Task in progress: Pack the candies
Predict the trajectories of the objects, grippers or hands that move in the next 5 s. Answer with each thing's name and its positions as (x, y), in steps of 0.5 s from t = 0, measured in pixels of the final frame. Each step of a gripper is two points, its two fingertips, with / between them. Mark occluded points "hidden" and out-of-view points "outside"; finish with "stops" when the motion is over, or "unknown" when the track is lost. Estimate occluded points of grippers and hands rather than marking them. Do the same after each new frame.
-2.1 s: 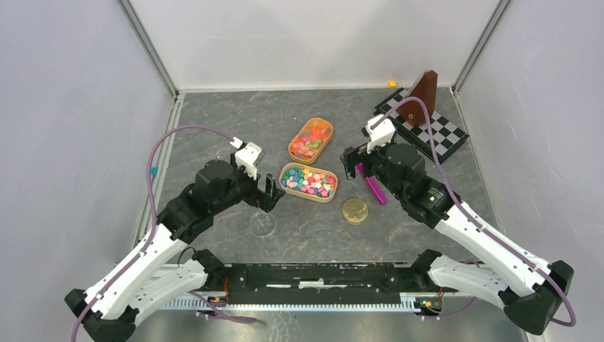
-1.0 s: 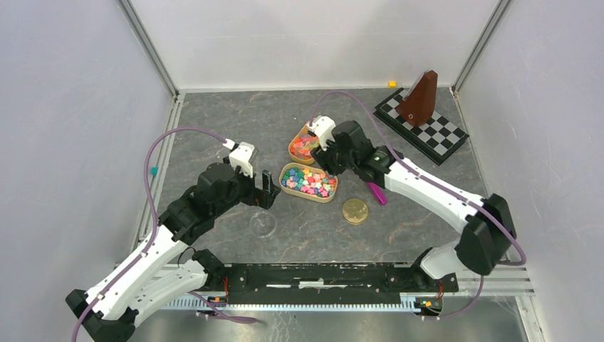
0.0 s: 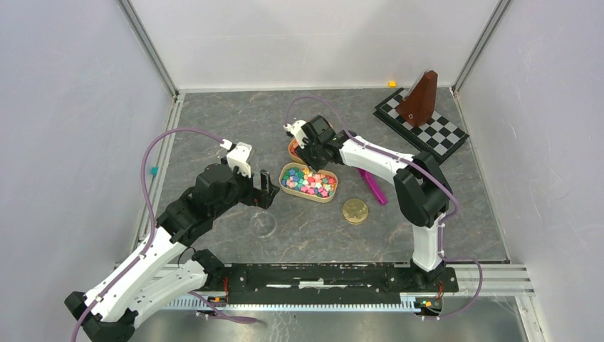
tan tray of multicoloured candies: (309, 182) (307, 182) (305, 181) (319, 192) (331, 184) (338, 168) (340, 160) stops
robot's right gripper: (311, 168)/(317, 162) (314, 170)/(318, 167) (316, 172)/(316, 172) (335, 189)/(335, 189) (347, 180)/(347, 180) (356, 168)/(356, 168) (356, 159)/(356, 159) (355, 158)/(358, 158) (352, 147)/(360, 147) (326, 135)/(336, 134) (320, 146)/(329, 146)

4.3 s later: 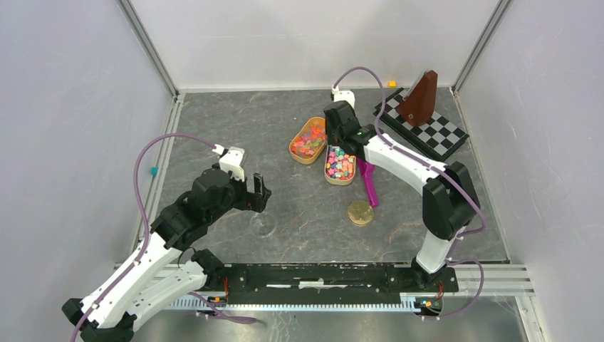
orange tray of gummy candies: (311, 140) (310, 140) (310, 140) (309, 141) (305, 144) (305, 152) (305, 161) stops
robot's right gripper: (332, 134)/(341, 134) (321, 145)/(330, 144) (319, 149)/(326, 149) (317, 150)/(321, 150) (318, 151)/(318, 151) (321, 160)/(321, 160) (320, 166)/(320, 166) (323, 156)/(328, 154) (325, 154)/(332, 153) (326, 153)/(328, 153) (325, 154)/(325, 154)

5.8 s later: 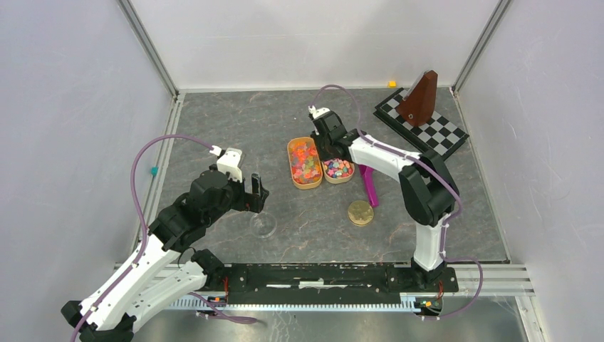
robot's left gripper: (240, 185)/(266, 191) (240, 185)/(266, 191) (240, 185)/(266, 191) (240, 185)/(266, 191) (239, 185)/(265, 191) (240, 186)/(267, 191) (240, 201)/(267, 201) (241, 217)/(259, 212) (242, 224)/(254, 220) (248, 224)/(254, 222) (252, 224)/(252, 224)
robot's right gripper: (322, 155)/(325, 154) (318, 156)/(326, 153) (319, 161)/(323, 159) (321, 160)/(322, 160) (323, 160)/(323, 160) (321, 154)/(327, 152) (335, 157)/(343, 154) (340, 167)/(347, 163) stops

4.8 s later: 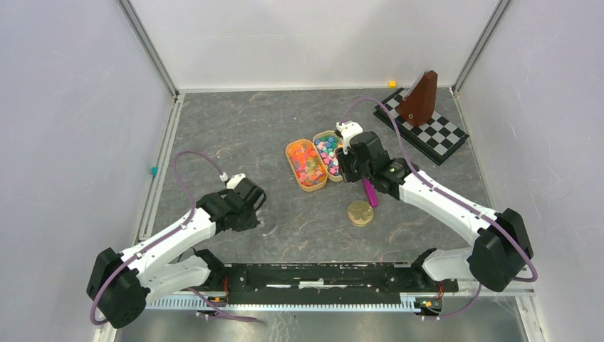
clear round jar: (264, 223) (272, 219) (298, 215) (321, 218) stops
robot's left gripper: (251, 224)/(252, 224) (257, 220)/(257, 220) (285, 214)/(285, 214) (306, 214)/(306, 214) (310, 215)/(312, 215) (307, 209)/(318, 212) (290, 197)/(314, 205) (277, 199)/(301, 208) (273, 203)/(297, 213) (273, 202)/(298, 212) (274, 187)/(298, 193)
robot's right gripper: (340, 170)/(346, 167) (345, 171)/(350, 168) (360, 172)/(367, 169) (374, 182)/(382, 180) (378, 191)/(387, 189) (369, 191)/(386, 186) (363, 187)/(380, 184) (361, 187)/(373, 184) (364, 186)/(370, 185) (366, 186)/(372, 185) (366, 179)/(372, 178)

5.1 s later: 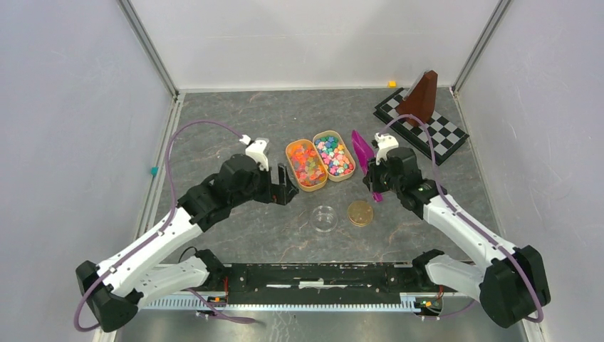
magenta scoop: (366, 164) (338, 178) (319, 196) (316, 205) (315, 207) (313, 207) (312, 205) stops
robot's left gripper: (273, 185)/(297, 190) (276, 180)/(296, 183) (275, 188)/(293, 192) (283, 193)/(293, 198) (290, 194)/(290, 195) (290, 195)/(290, 195) (288, 195)/(288, 195) (285, 198)/(285, 198) stops
robot's right gripper: (364, 179)/(370, 178) (340, 197)/(343, 194) (330, 214)/(332, 210) (327, 222)/(328, 218) (326, 225)/(326, 221) (327, 227)/(328, 213) (327, 209)/(333, 186) (320, 217)/(326, 192) (314, 219)/(319, 198) (312, 212)/(316, 198) (311, 209)/(314, 202)

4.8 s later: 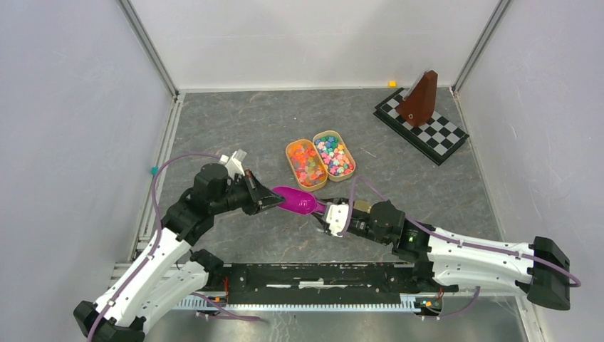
magenta scoop: (308, 203) (308, 202) (314, 196) (330, 178) (343, 166) (345, 164) (339, 160) (338, 160) (338, 160) (342, 166) (348, 169)
robot's left gripper: (284, 200)/(284, 200) (283, 200)/(283, 200) (276, 202)/(288, 192) (257, 192)/(276, 188) (244, 194)/(266, 194) (246, 197)/(267, 198) stops
robot's right gripper: (311, 212)/(314, 199) (311, 209)/(314, 202) (320, 204)/(323, 197) (345, 176)/(350, 170) (360, 178)/(364, 173) (361, 176)/(365, 170) (355, 171)/(359, 165) (351, 170)/(354, 165) (343, 169)/(347, 164) (347, 171)/(351, 167) (352, 172)/(357, 168)

